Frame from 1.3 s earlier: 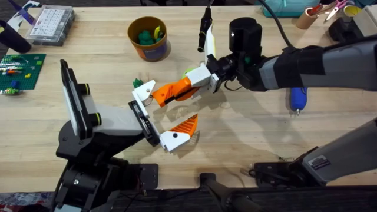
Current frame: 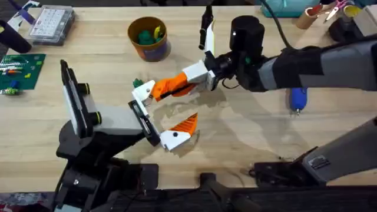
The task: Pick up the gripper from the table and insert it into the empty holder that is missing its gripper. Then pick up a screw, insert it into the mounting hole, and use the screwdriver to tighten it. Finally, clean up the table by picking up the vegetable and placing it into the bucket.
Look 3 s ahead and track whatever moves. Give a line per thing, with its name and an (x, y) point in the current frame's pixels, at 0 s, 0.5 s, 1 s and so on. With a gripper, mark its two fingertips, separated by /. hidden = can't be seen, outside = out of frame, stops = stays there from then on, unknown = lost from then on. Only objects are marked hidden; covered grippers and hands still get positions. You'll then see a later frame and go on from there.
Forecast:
left gripper: (198, 84)/(197, 113) (192, 84)/(196, 110) (186, 84)/(194, 108) stops
right gripper: (156, 101)/(159, 100) (149, 102)/(152, 102) (143, 102)/(145, 103) stops

